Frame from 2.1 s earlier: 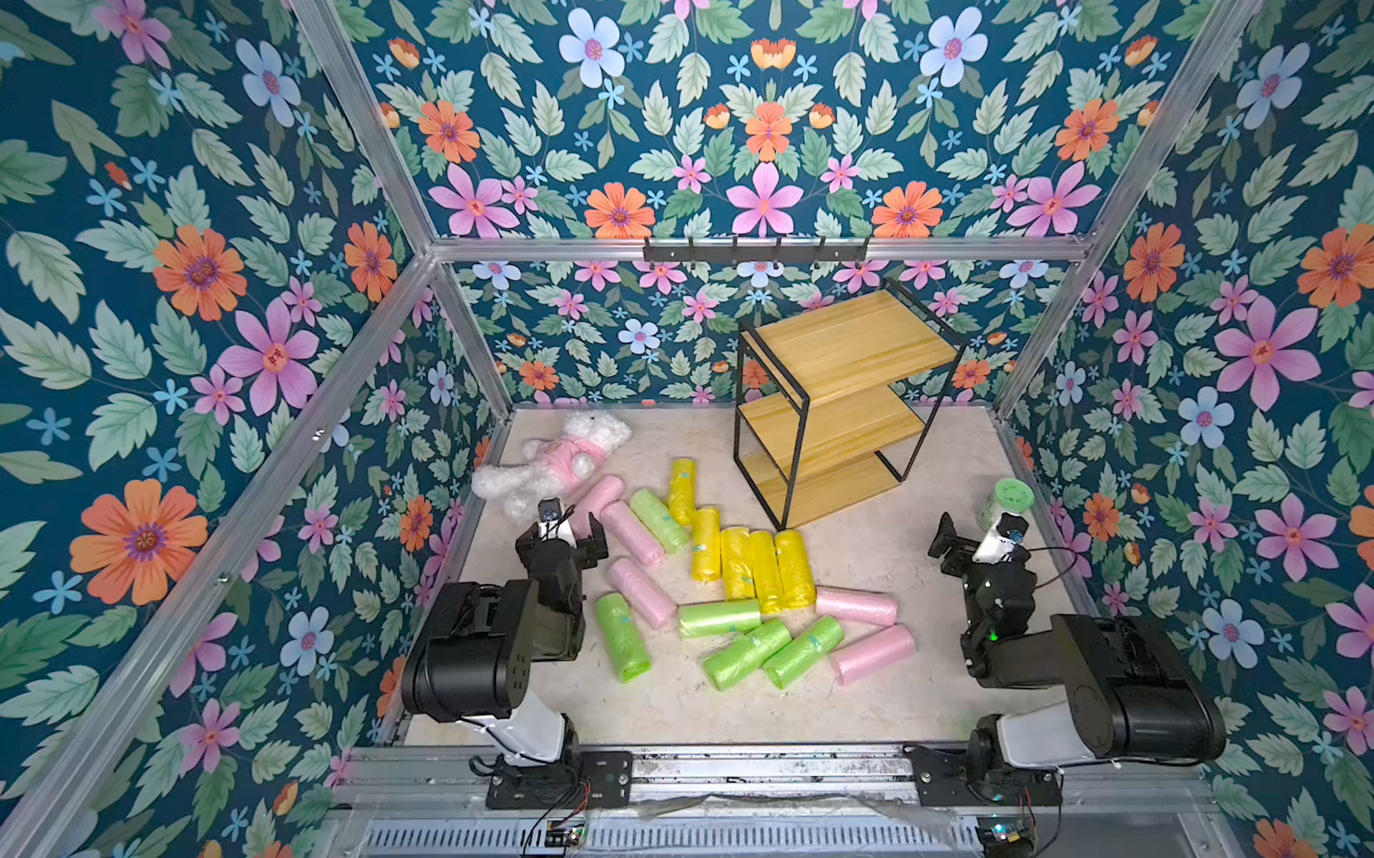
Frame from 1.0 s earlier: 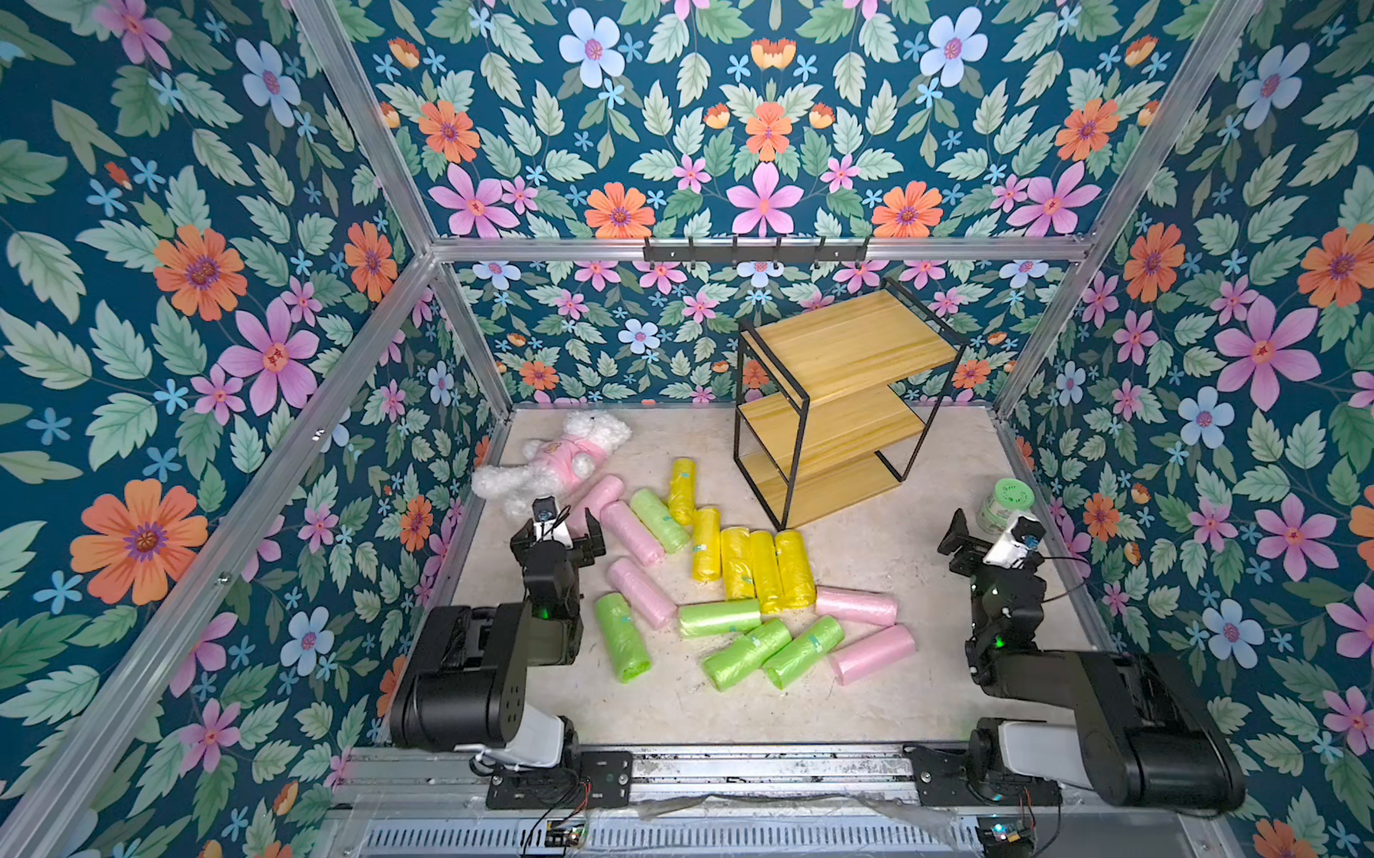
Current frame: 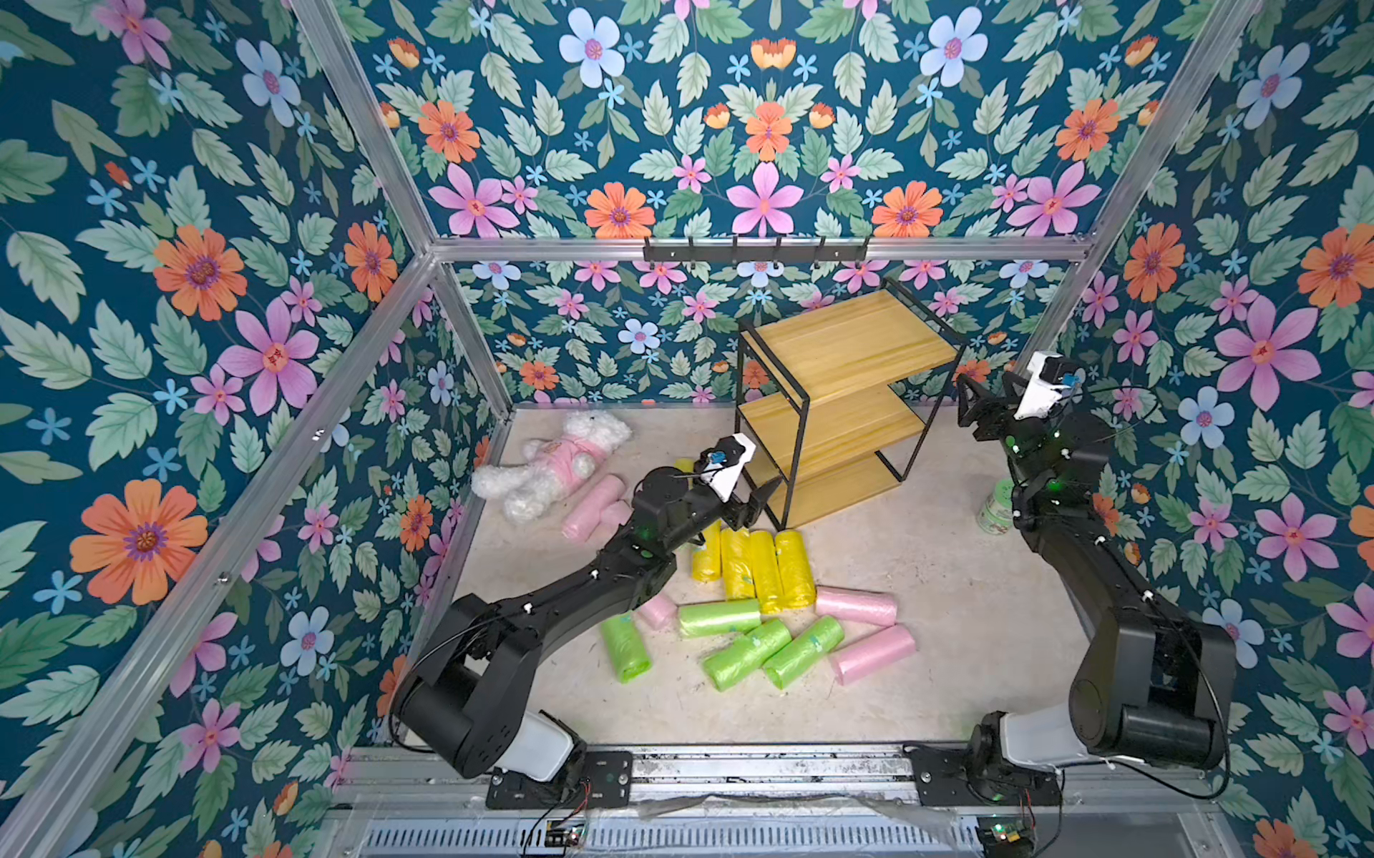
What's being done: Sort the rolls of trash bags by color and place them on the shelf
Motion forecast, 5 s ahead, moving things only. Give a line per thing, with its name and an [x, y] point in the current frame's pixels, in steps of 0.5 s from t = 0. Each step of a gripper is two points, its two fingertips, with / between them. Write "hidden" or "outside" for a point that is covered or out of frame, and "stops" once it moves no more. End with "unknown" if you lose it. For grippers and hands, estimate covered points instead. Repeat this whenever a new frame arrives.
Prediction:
yellow trash bag roll: [794, 568] [794, 568] [794, 568] [794, 568] [794, 568] [794, 568] [794, 568] [794, 568] [796, 568] [792, 553] [775, 519]
robot's left gripper: [748, 449]/[778, 477] [769, 445]/[799, 473] [763, 443]/[793, 470] [749, 418]/[780, 442] [735, 419]/[770, 443] [727, 493]/[760, 499] [784, 534]/[814, 537] [779, 542]/[813, 547] [791, 535]/[824, 541] [793, 535]/[816, 541] [767, 481]/[786, 479]
robot's right gripper: [962, 376]/[1006, 374] [944, 375]/[978, 368] [938, 380]/[953, 376] [960, 382]/[971, 381] [952, 393]/[980, 395] [858, 496]/[891, 498] [840, 541]/[873, 545] [844, 541]/[877, 546] [840, 542]/[873, 547] [850, 542]/[883, 547] [835, 520]/[860, 519]

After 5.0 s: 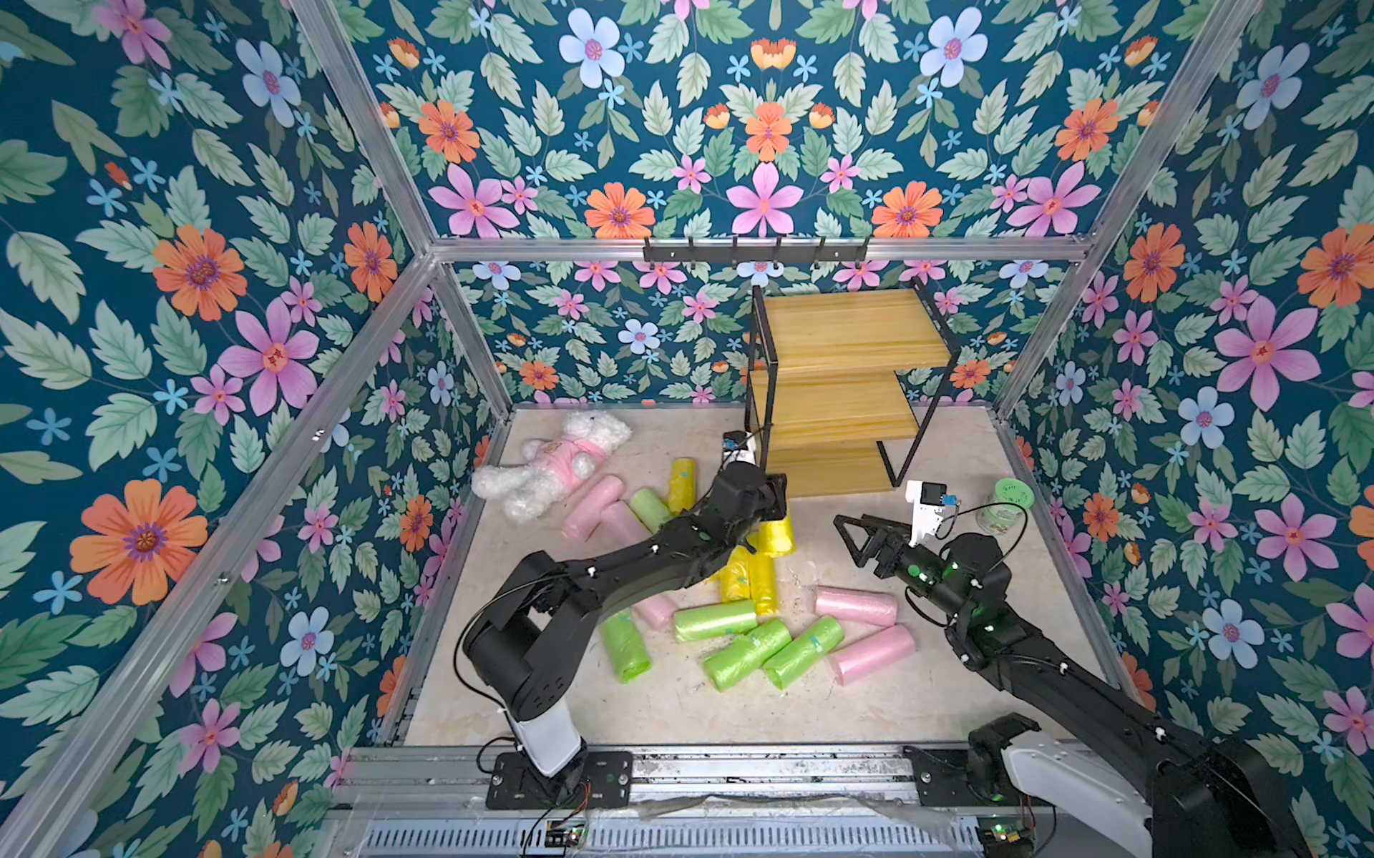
yellow trash bag roll: [775, 519] [779, 489] [776, 485] [775, 485] [809, 450] [833, 332] [801, 331] [788, 332] stops
robot's left gripper: [767, 481]/[786, 479] [758, 451]/[772, 443] [755, 451]/[766, 442] [755, 449]/[765, 440] [742, 438]/[772, 423] [692, 433]/[732, 428] [682, 439]/[725, 435] [680, 444]/[723, 441] [677, 462]/[721, 458] [716, 506]/[753, 509] [751, 537]/[784, 544]
robot's right gripper: [835, 520]/[860, 519] [808, 502]/[828, 495] [781, 501]/[803, 494] [776, 498]/[788, 493] [812, 466]/[822, 463] [833, 343]/[848, 345] [794, 312]/[811, 317] [785, 333]/[805, 341] [788, 325]/[821, 339] [845, 331]/[892, 338] [874, 470]/[921, 478]

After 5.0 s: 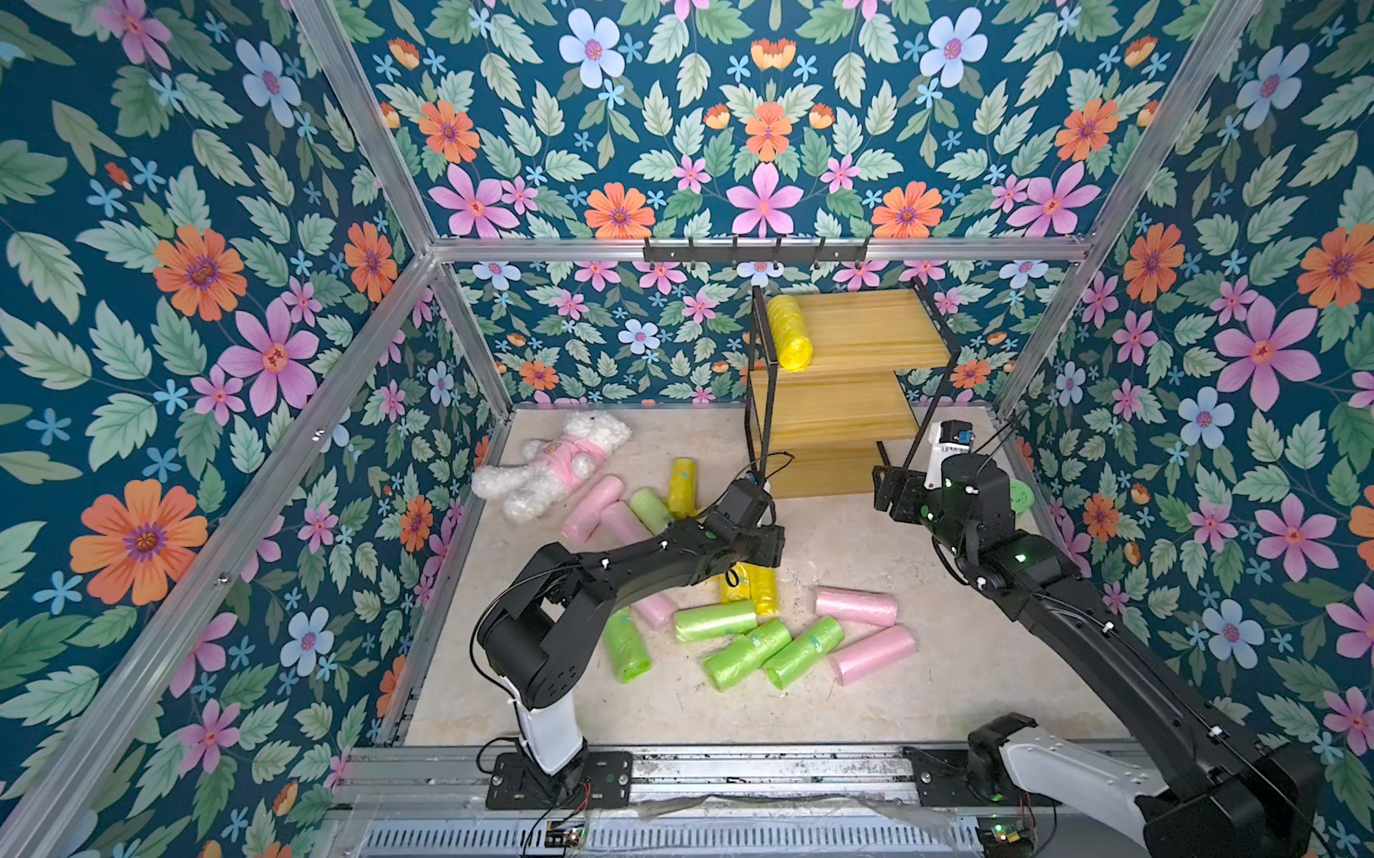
yellow trash bag roll: [762, 573] [762, 572] [761, 561] [757, 514] [754, 487] [752, 483] [751, 480] [773, 463] [809, 435] [850, 355] [842, 326]
robot's left gripper: [751, 537]/[784, 544] [760, 551]/[793, 561] [766, 547]/[790, 557] [751, 479]/[772, 477] [739, 458]/[751, 449] [737, 454]/[744, 445] [736, 452]/[743, 442] [738, 450]/[743, 441] [724, 456]/[742, 439] [710, 447]/[750, 439] [703, 456]/[746, 450]
robot's right gripper: [874, 470]/[921, 478] [865, 492]/[908, 501] [866, 501]/[906, 511] [836, 511]/[865, 513] [795, 502]/[814, 498] [764, 498]/[783, 495] [758, 501]/[770, 497] [759, 492]/[766, 490] [804, 460]/[811, 459] [860, 360]/[870, 365] [841, 321]/[854, 329]

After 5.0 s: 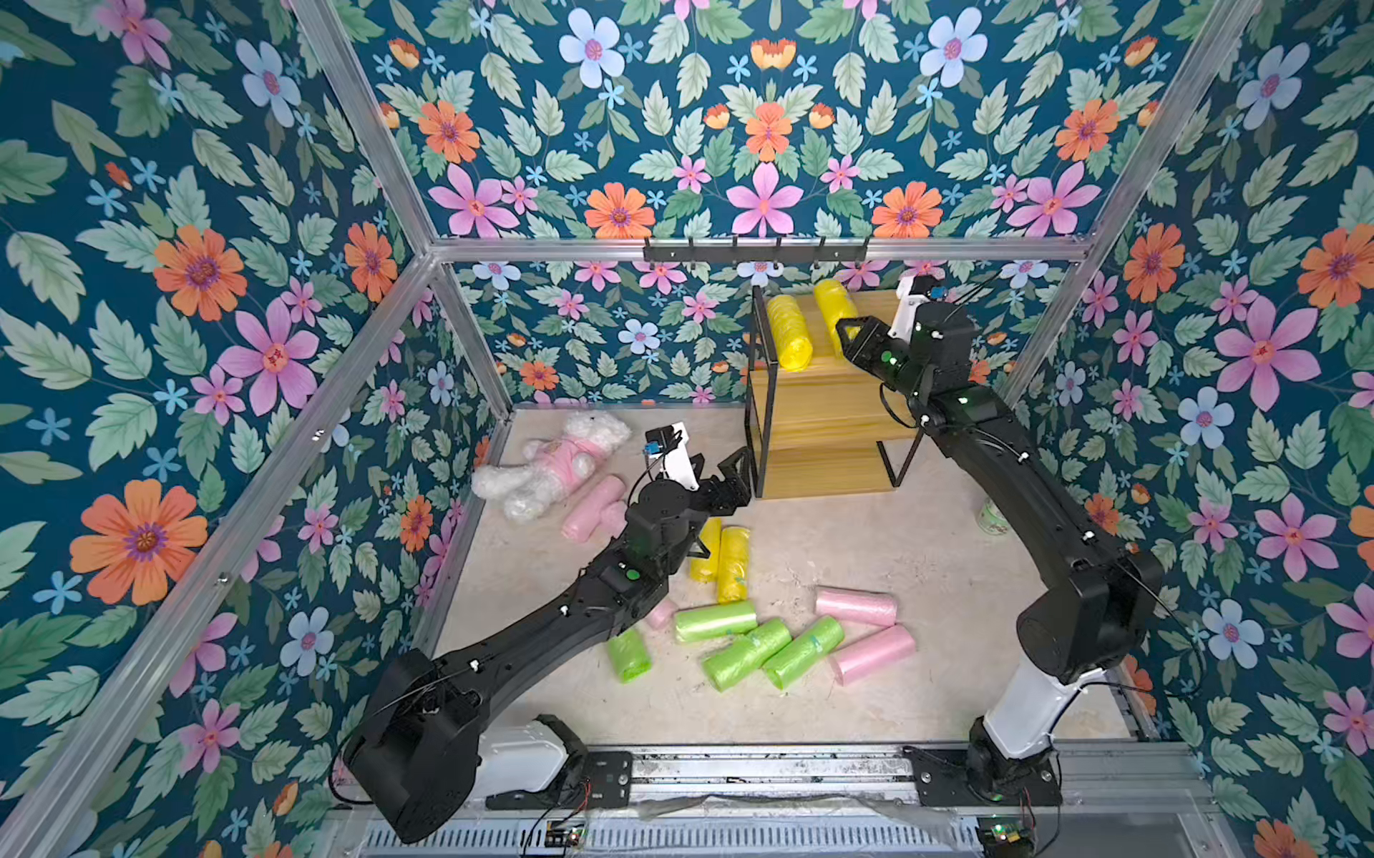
yellow trash bag roll: [732, 564] [732, 564] [732, 564] [732, 564] [732, 564] [734, 564] [736, 554] [736, 505] [740, 476] stops
robot's left gripper: [703, 456]/[746, 450] [699, 459]/[742, 453] [692, 468]/[736, 462] [702, 511]/[740, 512] [720, 529]/[752, 534] [733, 544]/[766, 554] [738, 544]/[761, 553] [734, 484]/[752, 485] [729, 449]/[742, 442] stops
robot's right gripper: [841, 321]/[854, 329] [818, 330]/[836, 341] [835, 317]/[862, 334] [868, 350]/[905, 361] [865, 438]/[904, 445] [859, 455]/[896, 463] [858, 462]/[895, 470] [835, 474]/[868, 476] [795, 491]/[819, 482] [764, 491]/[782, 480] [750, 492]/[760, 486]

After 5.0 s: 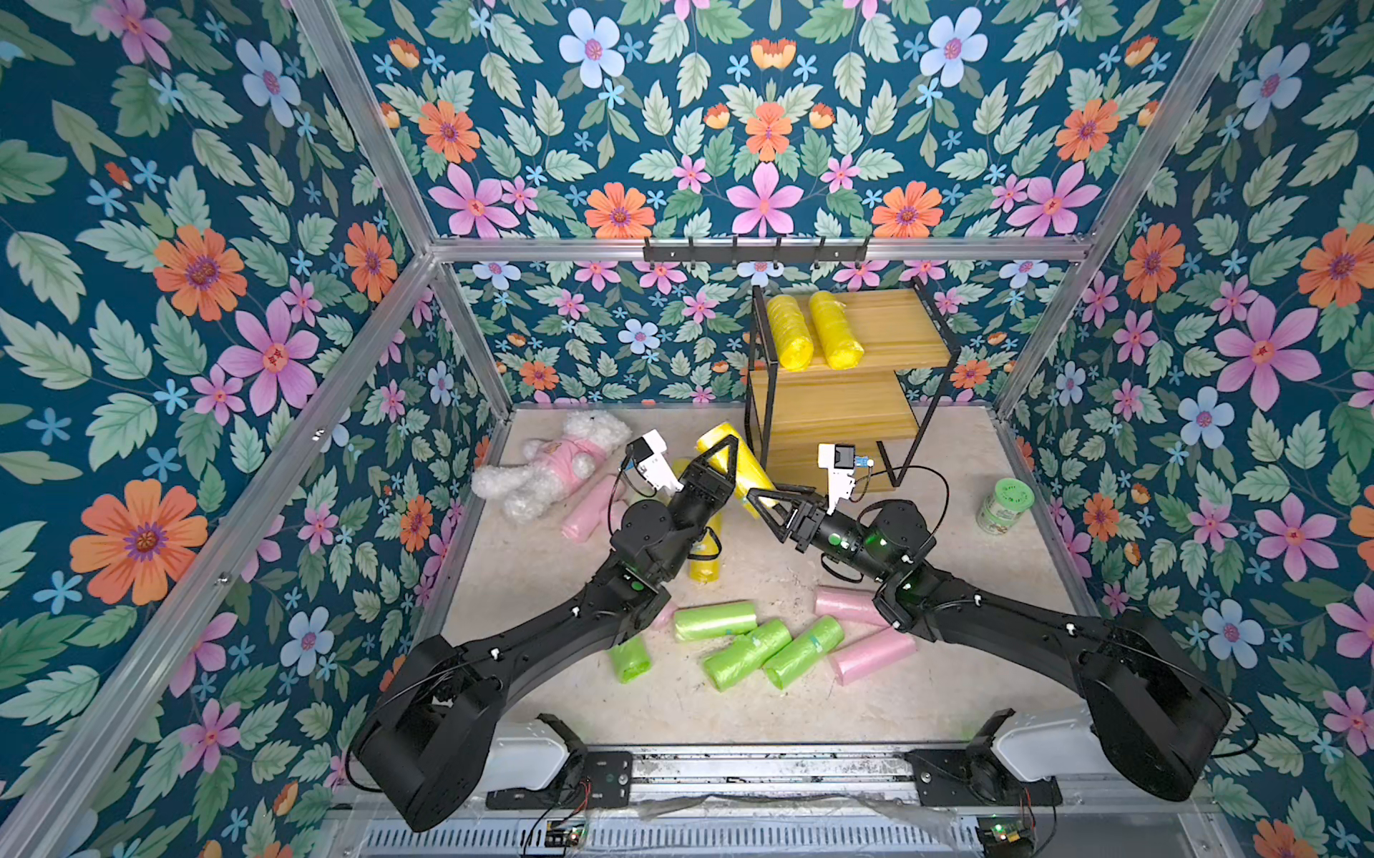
yellow trash bag roll: [739, 470] [740, 468] [794, 416] [857, 354] [888, 319] [870, 323] stops
robot's left gripper: [728, 446]/[734, 439] [727, 446]/[735, 435] [712, 446]/[734, 433] [704, 448]/[743, 445] [704, 453]/[745, 452] [706, 455]/[746, 455] [704, 461]/[746, 461] [684, 492]/[725, 492] [687, 518]/[723, 520] [706, 523]/[741, 530] [707, 524]/[731, 533]
robot's right gripper: [750, 492]/[760, 486] [755, 486]/[761, 483] [805, 441]/[815, 438] [892, 344]/[907, 349] [886, 321]/[904, 328] [857, 329]/[877, 336] [866, 324]/[895, 335] [892, 313]/[930, 325] [865, 394]/[903, 397] [858, 420]/[895, 424] [857, 437]/[893, 442]

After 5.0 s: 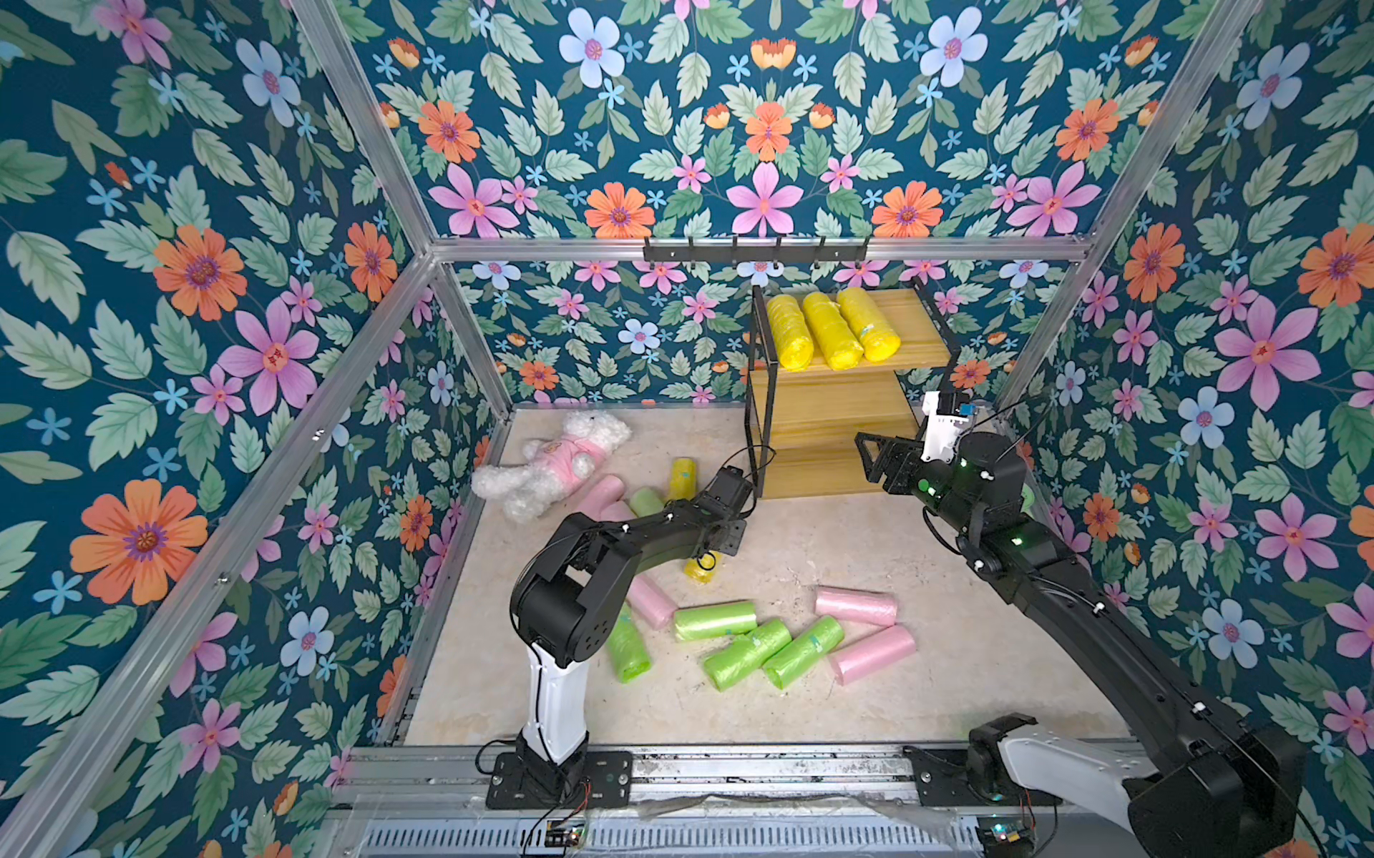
yellow trash bag roll: [706, 545] [700, 502] [707, 472] [708, 470] [710, 467] [737, 447] [826, 379] [908, 314] [915, 304] [905, 318] [882, 322]
robot's left gripper: [707, 524]/[731, 533] [696, 477]/[715, 477] [697, 447]/[707, 440] [700, 447]/[704, 439] [700, 444]/[702, 437] [697, 448]/[704, 434] [708, 434]/[734, 427] [722, 449]/[756, 449] stops
robot's right gripper: [857, 437]/[893, 442] [809, 488]/[838, 485] [752, 494]/[775, 481] [721, 491]/[741, 479] [714, 490]/[725, 483] [734, 477]/[743, 472] [839, 386]/[853, 384] [907, 317]/[926, 322] [909, 308]/[930, 313] [895, 326]/[915, 331] [876, 330]/[897, 335]

